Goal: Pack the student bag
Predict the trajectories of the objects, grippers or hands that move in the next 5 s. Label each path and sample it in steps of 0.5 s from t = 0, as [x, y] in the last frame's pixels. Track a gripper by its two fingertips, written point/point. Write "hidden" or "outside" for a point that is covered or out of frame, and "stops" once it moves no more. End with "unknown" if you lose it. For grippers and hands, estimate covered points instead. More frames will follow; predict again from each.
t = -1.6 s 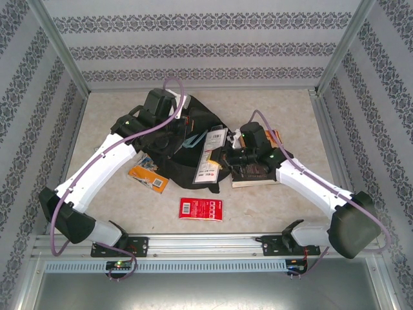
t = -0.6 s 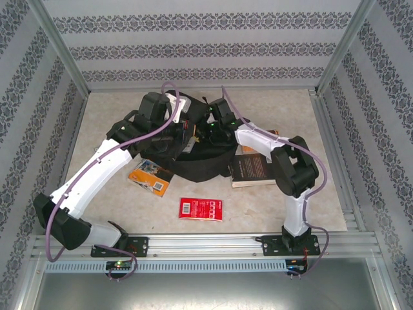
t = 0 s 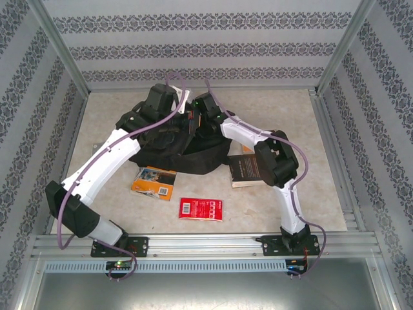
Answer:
robot's left gripper: [198, 120]/[199, 121] [198, 112]/[199, 112] [197, 112]/[198, 112] [192, 109]/[192, 109] [192, 108]/[192, 108] [188, 109]/[188, 109] [189, 119]/[189, 119] [190, 118]/[190, 118] [188, 131]/[199, 128] [173, 172]/[182, 170] [173, 210]/[180, 209]
robot's right gripper: [176, 122]/[188, 131] [191, 121]/[207, 126] [201, 125]/[220, 130] [212, 144]/[233, 141] [209, 175]/[230, 165] [205, 198]/[224, 184] [216, 204]/[236, 205] [215, 205]/[233, 209] [215, 205]/[233, 209] [210, 195]/[224, 199] [213, 196]/[226, 200]

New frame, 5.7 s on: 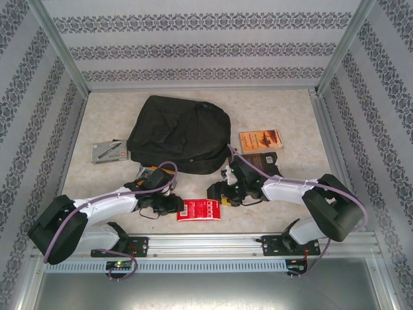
red packet: [199, 210] [198, 211] [197, 212] [199, 211] [208, 202] [229, 189] [252, 184] [257, 181] [248, 163] [235, 142] [228, 129]
robot's left gripper: [177, 212]/[183, 210] [178, 212]/[183, 211] [178, 212]/[183, 211] [177, 209]/[184, 207] [179, 186]/[191, 186] [197, 142]/[215, 146] [213, 131]/[231, 138] [218, 137]/[226, 141] [222, 134]/[222, 134] [204, 112]/[205, 112] [202, 115]/[202, 115]
robot's right gripper: [207, 199]/[219, 203] [205, 199]/[214, 204] [201, 202]/[207, 206] [201, 202]/[203, 203] [212, 193]/[213, 193] [238, 178]/[239, 178] [264, 175]/[264, 176] [266, 176]/[266, 176] [269, 164]/[269, 164] [252, 137]/[252, 137] [222, 121]/[222, 121]

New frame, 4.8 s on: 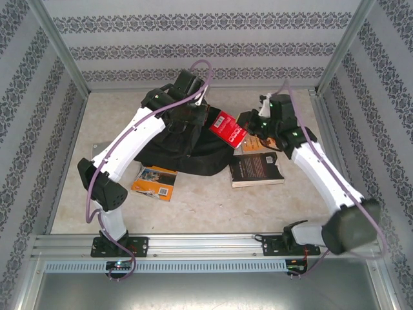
grey pen box: [110, 152] [109, 152] [108, 152] [107, 152] [107, 152] [107, 152] [107, 152] [107, 152] [107, 149] [106, 137] [140, 135]
robot's left gripper: [202, 116]/[202, 116] [200, 115]/[201, 115] [192, 111]/[192, 111] [204, 116]/[204, 116] [161, 115]/[179, 109] [105, 157]/[115, 137] [107, 160]/[113, 141] [108, 162]/[114, 143] [110, 162]/[114, 146] [98, 144]/[101, 126] [143, 135]/[158, 122]
robot's right gripper: [237, 121]/[237, 121] [203, 121]/[203, 122] [186, 115]/[198, 124] [228, 125]/[244, 132] [247, 131]/[266, 138] [251, 139]/[271, 146] [253, 140]/[273, 147] [252, 142]/[272, 148] [251, 142]/[271, 148] [248, 141]/[268, 146] [221, 141]/[236, 144]

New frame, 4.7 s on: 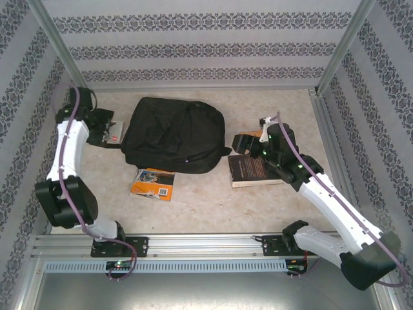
grey pen box: [105, 132] [164, 136] [190, 143] [196, 152] [198, 154] [200, 154] [200, 155] [203, 154] [215, 152] [234, 151] [253, 150]
robot's left gripper: [106, 141]/[111, 121] [163, 138]/[179, 133] [187, 147]/[201, 158] [189, 153]/[203, 166] [190, 153]/[203, 167] [193, 154]/[207, 167] [195, 155]/[208, 167] [195, 156]/[210, 166] [203, 156]/[220, 167] [206, 131]/[225, 143] [205, 123]/[226, 130]
robot's right gripper: [235, 140]/[252, 143] [220, 140]/[234, 143] [217, 139]/[229, 146] [211, 139]/[219, 146] [215, 140]/[222, 147] [219, 141]/[228, 148] [211, 145]/[219, 150] [209, 142]/[215, 148] [221, 143]/[224, 147] [254, 139]/[255, 144] [268, 141]/[270, 147]

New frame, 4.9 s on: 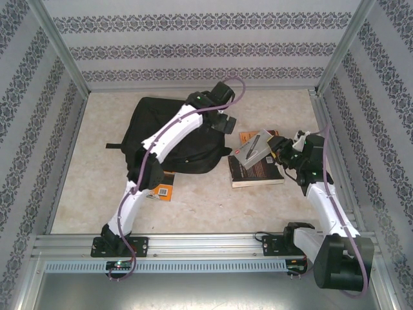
grey pen box: [254, 149] [253, 154] [252, 155] [252, 155] [252, 155] [252, 155] [251, 156] [249, 157] [245, 153] [240, 144] [216, 130]
robot's left gripper: [205, 120]/[227, 127] [207, 129]/[219, 132] [212, 127]/[221, 129] [212, 129]/[223, 132] [214, 130]/[224, 132] [215, 132]/[223, 133] [218, 132]/[219, 132] [213, 124]/[214, 124] [218, 141]/[220, 141] [210, 123]/[210, 123] [195, 109]/[196, 109]
robot's right gripper: [267, 141]/[269, 146] [267, 146]/[269, 151] [267, 147]/[269, 152] [267, 146]/[269, 152] [267, 147]/[269, 152] [267, 147]/[269, 152] [266, 148]/[268, 152] [259, 146]/[261, 150] [260, 148]/[262, 152] [260, 141]/[262, 145] [225, 116]/[228, 119]

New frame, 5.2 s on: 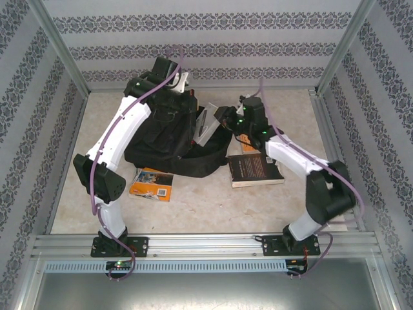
black backpack: [174, 138] [169, 135] [171, 136] [173, 138] [175, 139] [176, 141] [180, 144] [182, 145] stops
thick dark book: [256, 170] [256, 170] [256, 170] [256, 170] [255, 169] [254, 165] [256, 159] [260, 156] [264, 153] [258, 139] [248, 135]
orange paperback with dark illustration: [261, 141] [261, 141] [261, 141] [261, 141] [260, 140] [258, 137] [255, 132] [254, 131] [253, 130] [253, 130] hidden
robot's left gripper: [196, 108]/[196, 108] [191, 103]/[192, 103] [193, 104]/[193, 103] [211, 125]/[211, 125] [212, 128]/[212, 128] [220, 142]/[220, 142] [228, 159]/[229, 159] [230, 162]/[230, 162] [222, 153]/[230, 156] [208, 127]/[225, 128] [227, 137]/[239, 133]
robot's right gripper: [215, 114]/[218, 118] [172, 114]/[182, 125] [204, 115]/[219, 123] [269, 165]/[280, 181] [266, 173]/[272, 189] [267, 169]/[271, 177] [269, 160]/[271, 167] [262, 154]/[263, 160] [270, 153]/[271, 155] [266, 130]/[268, 132] [251, 129]/[252, 130]

